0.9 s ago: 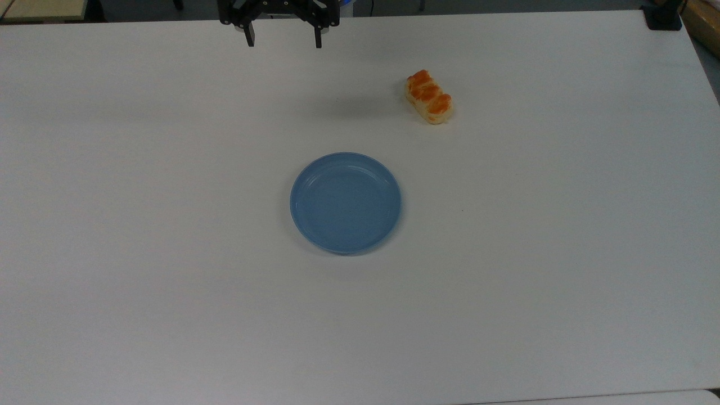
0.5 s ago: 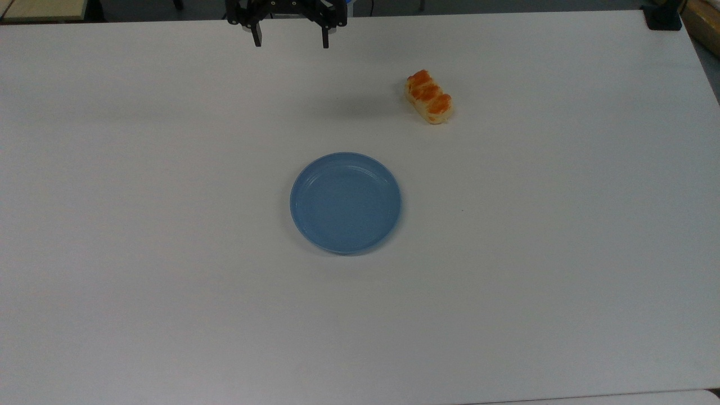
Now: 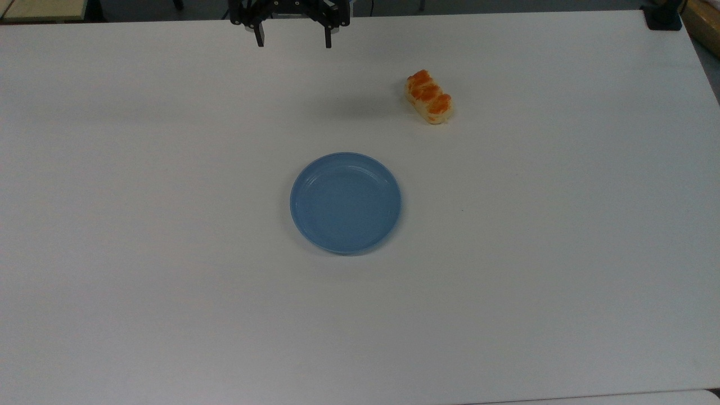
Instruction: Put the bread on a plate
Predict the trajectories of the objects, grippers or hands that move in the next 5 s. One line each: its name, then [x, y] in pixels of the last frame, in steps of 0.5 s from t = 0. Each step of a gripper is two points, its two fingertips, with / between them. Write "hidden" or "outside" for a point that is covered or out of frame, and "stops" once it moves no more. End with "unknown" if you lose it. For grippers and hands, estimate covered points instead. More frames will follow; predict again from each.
golden bread roll: [430, 97] [430, 97] [430, 97] [430, 97] [430, 97] [428, 98] [418, 104] [399, 129] [371, 173] [356, 199] [354, 209]
gripper: [265, 45]/[325, 45] [312, 45]/[368, 40] [374, 54]/[423, 41] [396, 77]/[439, 60] [406, 106]/[444, 93] [415, 104]/[436, 98] [409, 108]/[425, 105] [387, 130]/[407, 127] [359, 179]/[381, 177] [339, 202]/[365, 202] [326, 204]/[376, 203]

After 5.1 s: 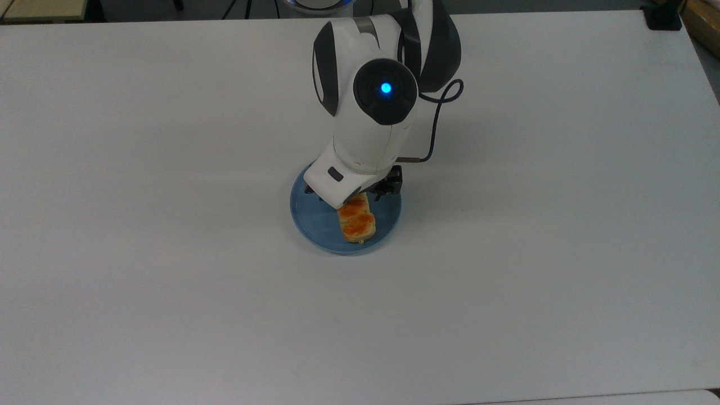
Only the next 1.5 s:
gripper: [324, 197]/[375, 198] [301, 156]/[356, 160] [283, 113]/[341, 120] [244, 60]/[305, 69]

